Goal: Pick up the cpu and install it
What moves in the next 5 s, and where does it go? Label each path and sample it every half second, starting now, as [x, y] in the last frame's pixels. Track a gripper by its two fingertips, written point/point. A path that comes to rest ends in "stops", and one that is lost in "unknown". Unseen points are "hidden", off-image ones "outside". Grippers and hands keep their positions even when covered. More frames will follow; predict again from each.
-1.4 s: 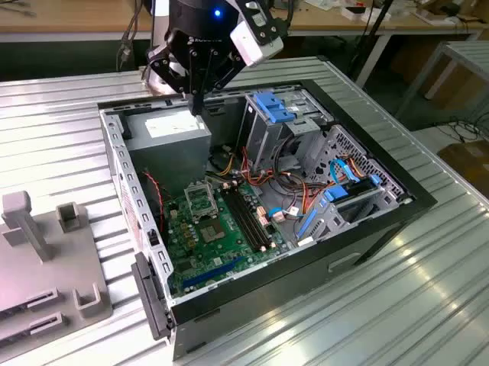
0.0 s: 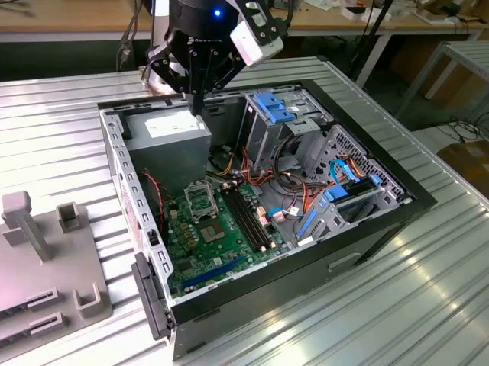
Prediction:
gripper: [194, 111]/[194, 111] [190, 112]/[189, 112] [187, 112]/[186, 112] [184, 112]/[184, 112] [182, 113]/[181, 113] [179, 113]/[179, 113] [176, 114]/[176, 114] [174, 114]/[174, 114] [172, 114]/[172, 114] [170, 114]/[169, 115] [168, 115]/[167, 115]

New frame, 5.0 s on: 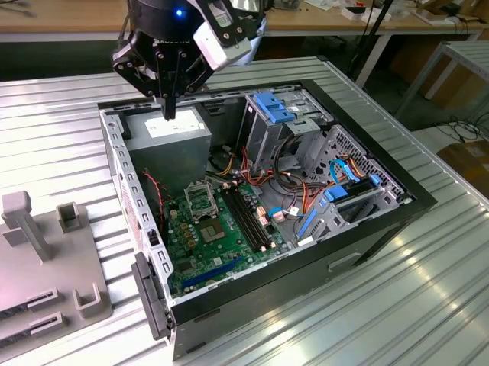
gripper: [168, 115]/[167, 115] [166, 115]/[166, 115] [164, 115]/[164, 115] [162, 116]/[162, 116] [160, 116]/[159, 116] [158, 116]/[157, 116] [155, 117]/[155, 117] [153, 117]/[153, 117] [151, 117]/[151, 117] [149, 118]/[149, 118] [147, 118]/[147, 118]

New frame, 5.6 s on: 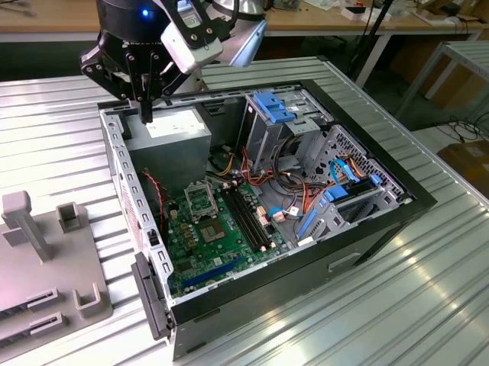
gripper: [145, 118]/[144, 118] [142, 119]/[142, 119] [140, 119]/[139, 119] [136, 120]/[136, 120] [133, 120]/[133, 120] [131, 120]/[130, 120] [129, 121]/[128, 121] [126, 121]/[126, 121] [124, 121]/[124, 122] [122, 122]/[121, 122] [119, 122]/[119, 122]

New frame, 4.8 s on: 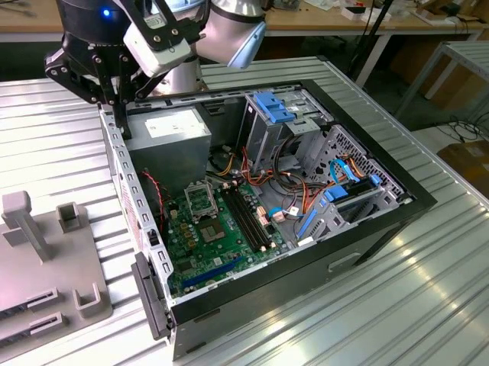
gripper: [120, 122]/[120, 122] [118, 122]/[117, 123] [115, 123]/[114, 123] [112, 123]/[112, 123] [109, 124]/[109, 124] [103, 125]/[103, 125] [98, 126]/[97, 126] [92, 126]/[91, 127] [86, 127]/[86, 127] [81, 128]/[80, 128] [75, 129]/[75, 129]

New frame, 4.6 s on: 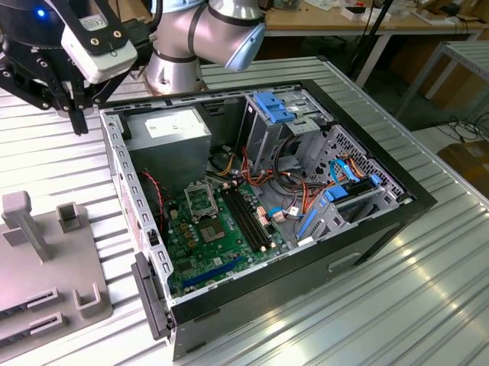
gripper: [80, 128]/[79, 128] [74, 129]/[74, 129] [69, 130]/[68, 130] [63, 131]/[62, 131] [57, 132]/[57, 132] [52, 133]/[51, 133] [46, 134]/[46, 134] [40, 135]/[39, 135] [33, 136]/[33, 136] [28, 137]/[27, 137] [22, 138]/[22, 138]

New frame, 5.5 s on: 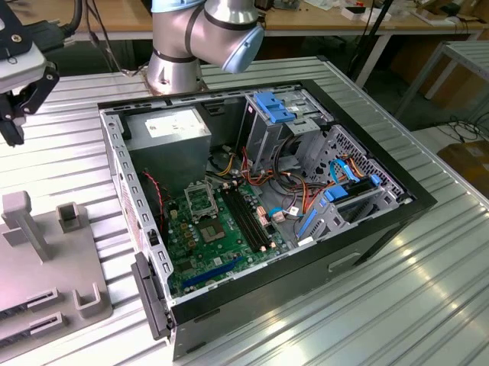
gripper: [15, 139]/[15, 139] [6, 140]/[6, 140] outside outside outside outside outside outside outside outside outside

